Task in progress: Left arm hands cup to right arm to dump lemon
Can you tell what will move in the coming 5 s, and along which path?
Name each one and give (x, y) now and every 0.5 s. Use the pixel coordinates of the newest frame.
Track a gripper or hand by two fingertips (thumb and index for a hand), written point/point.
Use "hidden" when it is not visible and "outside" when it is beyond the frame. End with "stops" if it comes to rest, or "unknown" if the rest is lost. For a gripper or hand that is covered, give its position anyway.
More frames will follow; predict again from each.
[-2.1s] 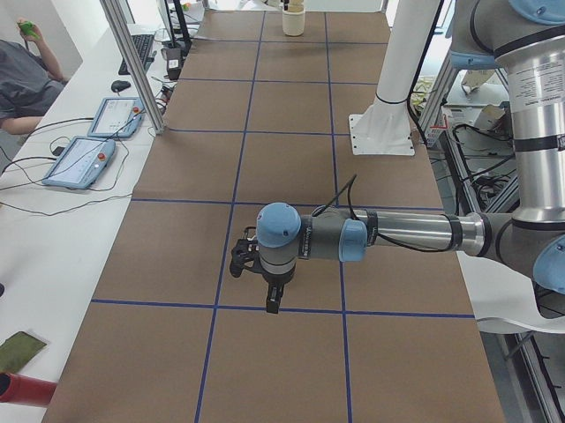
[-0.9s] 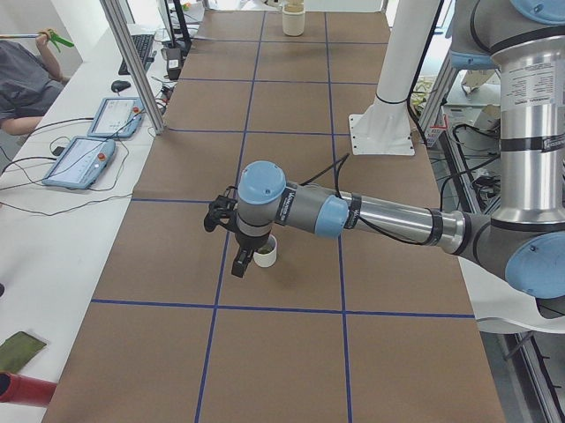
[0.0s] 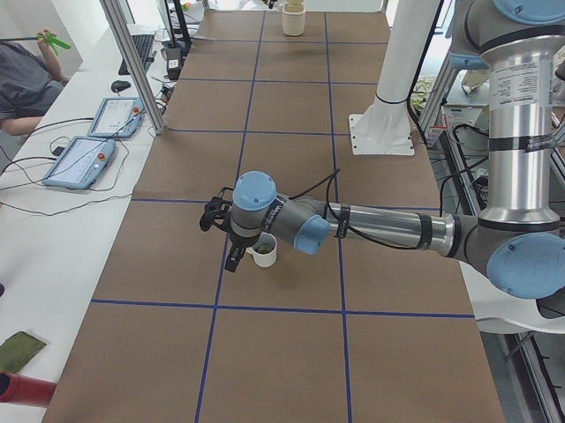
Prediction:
white mug: (264, 251) (264, 251) (264, 251) (264, 251) (264, 251) (260, 234) (252, 214) (236, 184) (225, 149) (219, 119) (220, 100)
person's hand: (41, 38)/(49, 37) (38, 36)/(47, 35) (36, 35)/(44, 34) (34, 34)/(42, 33) (37, 34)/(45, 33) (29, 32)/(36, 31) (28, 33)/(35, 31) (40, 37)/(48, 36) stops
robot's left gripper: (234, 265)/(246, 239) (249, 259)/(255, 233) (256, 264)/(261, 239) (260, 264)/(264, 245) (261, 256)/(262, 253) (261, 243)/(261, 242) (251, 219)/(251, 218) (237, 190)/(237, 189) (226, 153)/(226, 152) (224, 123)/(224, 122) (227, 102)/(227, 101)
robot's right gripper: (271, 10)/(265, 3) (269, 18)/(265, 11) (269, 20)/(265, 13) (269, 20)/(265, 13) (269, 20)/(265, 13) (268, 20)/(263, 12) (260, 22)/(251, 15) (252, 35)/(242, 27) (248, 54)/(236, 44) (249, 71)/(237, 58) (245, 80)/(235, 66)

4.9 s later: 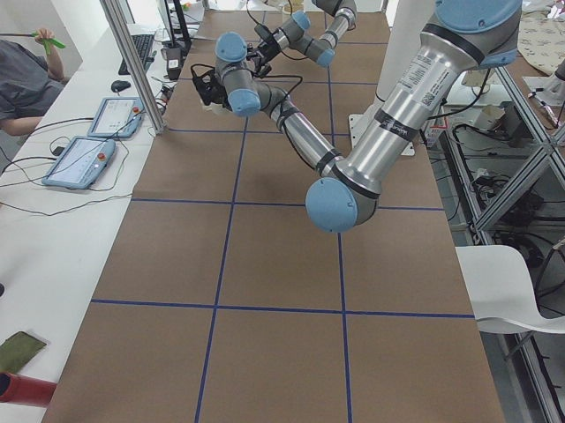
white mug: (219, 102) (223, 96) (226, 93) (230, 89) (233, 85) (235, 81) (237, 79) (239, 77) stops
robot's left gripper: (226, 106)/(225, 105) (232, 98)/(231, 98) (237, 93)/(236, 93) (239, 91)/(238, 90) (242, 86)/(241, 85) (243, 83)/(243, 82) (245, 79)/(245, 78) (246, 79)/(246, 78) (247, 79)/(247, 78) (250, 76)/(250, 76) (252, 75)/(252, 75)

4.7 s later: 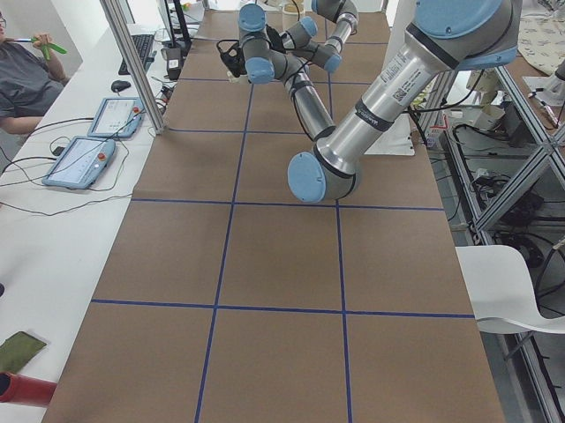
white mug: (242, 74) (243, 76) hidden hidden hidden hidden (235, 34) (253, 22) (271, 10) (278, 5) (281, 2)
person's hand: (36, 42)/(44, 43) (36, 42)/(44, 42) (33, 42)/(41, 43) (30, 43)/(38, 45) (26, 44)/(35, 46) stops
robot's left gripper: (251, 76)/(251, 75) (253, 75)/(252, 74) (258, 77)/(251, 68) (255, 87)/(242, 67) (246, 114)/(237, 92) (233, 154)/(232, 131) (228, 189)/(234, 166) (228, 200)/(235, 177) stops
robot's right gripper: (247, 80)/(236, 64) (248, 81)/(237, 65) (249, 82)/(238, 67) (249, 81)/(238, 66) (242, 74)/(234, 62) (233, 63)/(228, 51) (238, 41)/(236, 35) (259, 20)/(257, 16) (274, 12)/(272, 10) (286, 4)/(285, 4) outside/(291, 4)

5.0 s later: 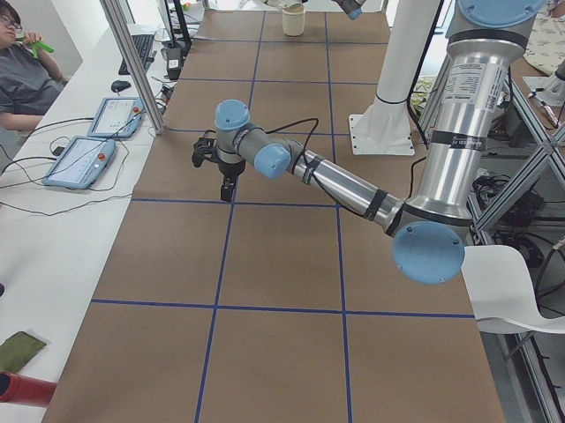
robot's right gripper: outside/(291, 4) outside/(291, 5) outside/(290, 5) outside/(295, 1) outside outside outside outside outside outside/(288, 0) outside

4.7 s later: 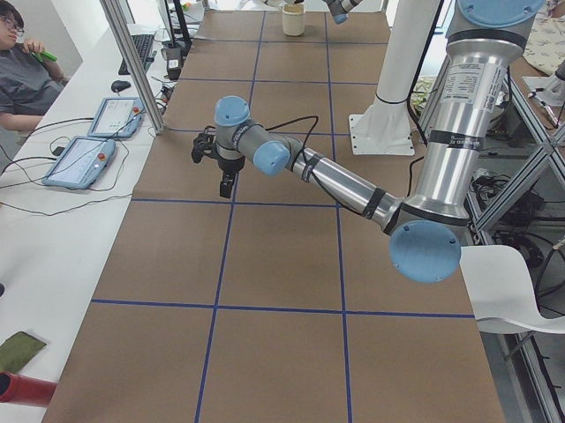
white mug: (278, 1) (277, 1) (275, 2) (263, 4) (248, 8) (233, 14) (219, 30) (219, 42) (224, 52) (229, 61) (235, 67)
robot's left gripper: (227, 196)/(235, 174) (228, 198)/(235, 176) (229, 199)/(236, 177) (227, 194)/(235, 172) (226, 178)/(235, 156) (224, 163)/(233, 141) (233, 135)/(237, 113) (231, 117)/(233, 96) (233, 106)/(233, 84) (239, 94)/(236, 73) (241, 81)/(235, 61)
robot's right gripper: outside outside (286, 2)/outside (279, 7)/outside (259, 13)/(252, 5) (238, 22)/(231, 13) (221, 38)/(213, 26) (225, 59)/(218, 44) (231, 70)/(223, 55) (237, 75)/(230, 60) (239, 77)/(232, 61)

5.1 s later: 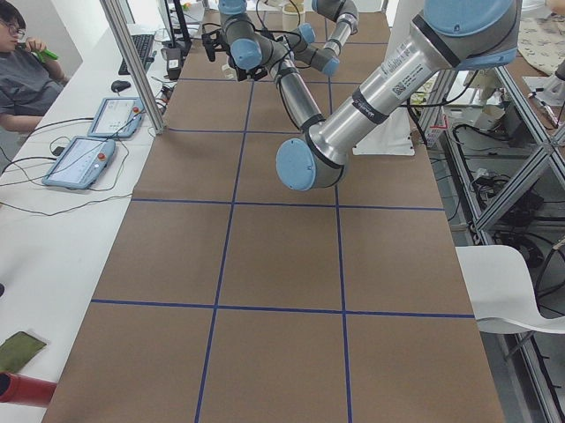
green-handled reacher tool: (37, 51) (37, 51) (38, 52) (38, 52) (35, 49) (32, 46) (26, 42) (27, 46) (29, 47) stops
person's hand: (28, 47)/(38, 49) (29, 47)/(38, 50) (29, 47)/(39, 51) (29, 47)/(39, 51) (30, 46)/(39, 50) (30, 46)/(40, 50) (29, 49)/(38, 54) (26, 49)/(34, 52) (27, 45)/(35, 47) (29, 41)/(36, 41) (30, 39)/(36, 37)
robot's left gripper: (241, 80)/(234, 60) (243, 76)/(239, 60) (247, 73)/(243, 61) (247, 71)/(245, 62) (248, 71)/(246, 63) (247, 72)/(246, 65) (247, 73)/(245, 67) (247, 72)/(246, 69) (246, 72)/(246, 71) (244, 74)/(244, 73) (240, 76)/(239, 75)
robot's right gripper: (240, 77)/(232, 61) (240, 77)/(232, 61) (240, 76)/(233, 61) (243, 77)/(236, 61) (245, 77)/(238, 62) (245, 77)/(238, 62) (245, 77)/(238, 62) (245, 77)/(238, 62) (247, 74)/(239, 57) (252, 70)/(244, 53) (261, 70)/(253, 53)

